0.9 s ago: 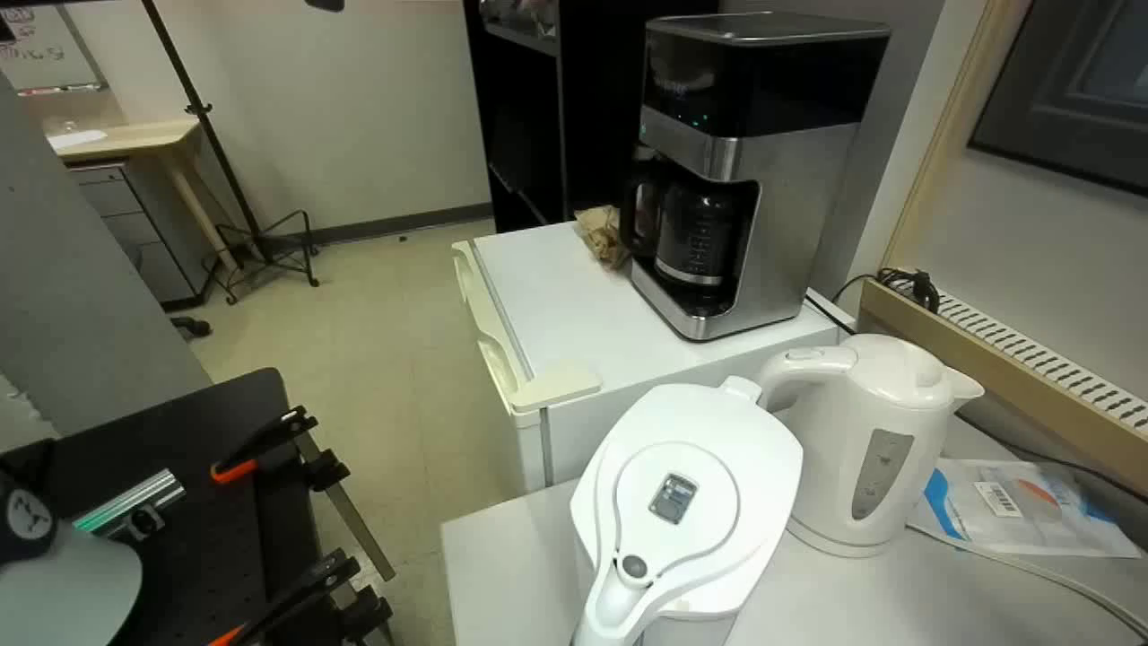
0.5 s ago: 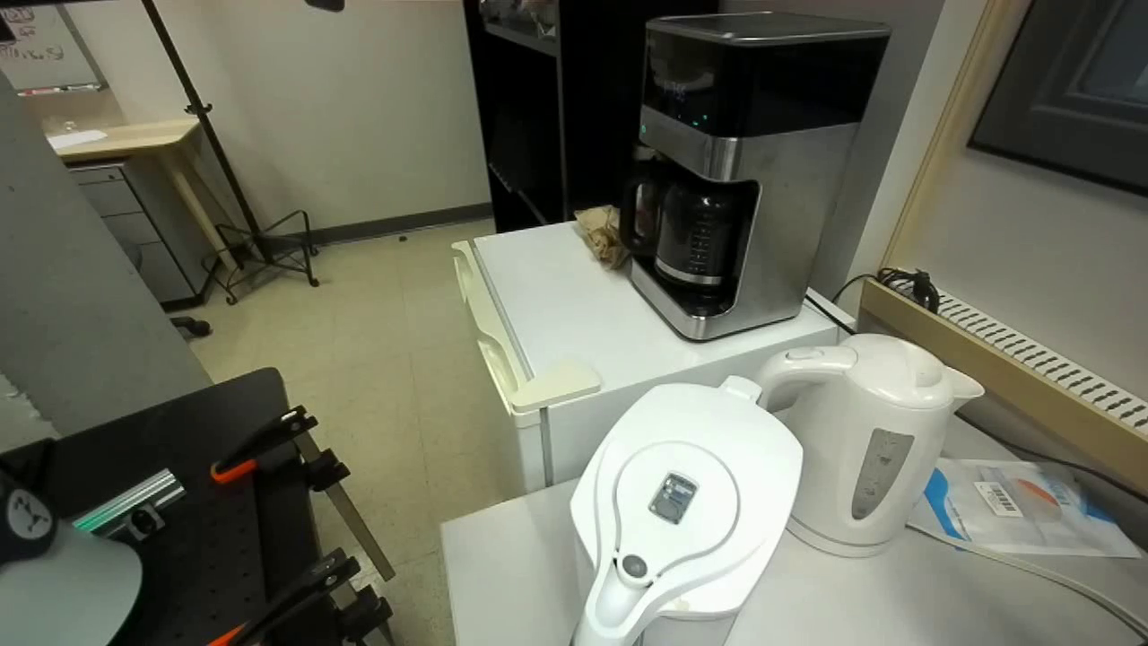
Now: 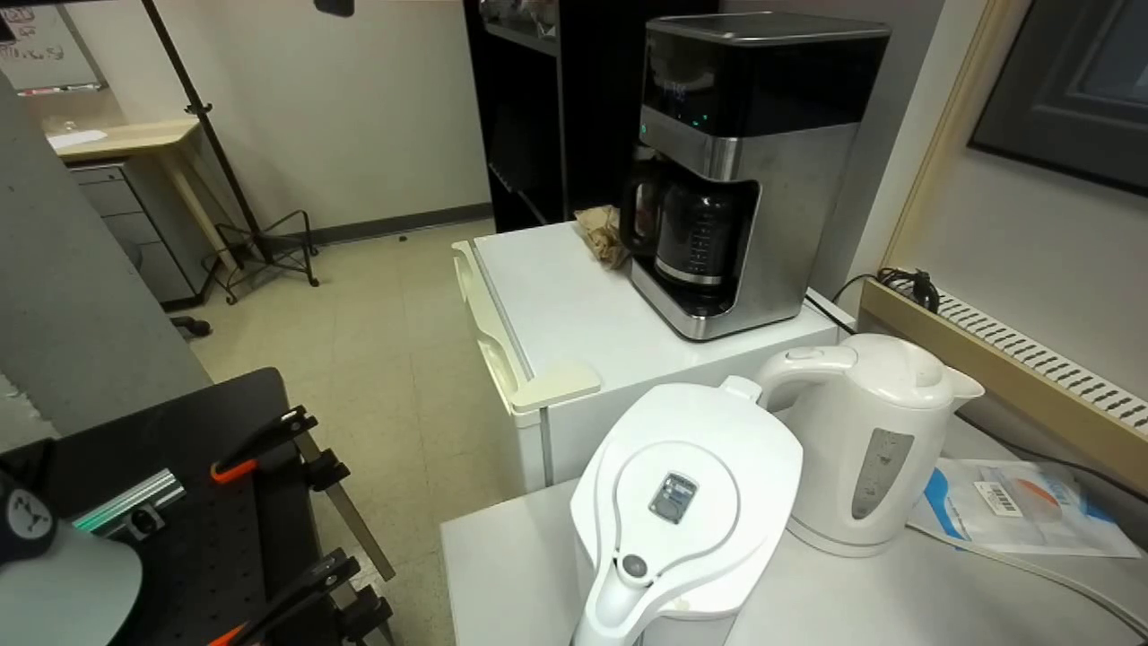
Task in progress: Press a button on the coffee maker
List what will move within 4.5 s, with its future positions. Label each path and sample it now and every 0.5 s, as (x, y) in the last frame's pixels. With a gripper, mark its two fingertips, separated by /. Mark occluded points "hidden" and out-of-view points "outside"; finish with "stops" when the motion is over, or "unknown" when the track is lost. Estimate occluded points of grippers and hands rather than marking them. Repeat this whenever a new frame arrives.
gripper: outside/(342, 18) (478, 33)/(408, 70) (560, 105)/(525, 122) (610, 122)/(609, 122) (650, 125)/(649, 126) (676, 133)/(675, 134) (686, 139)/(685, 140) (685, 140)/(684, 141) (661, 165)/(660, 166) (612, 151)/(611, 152)

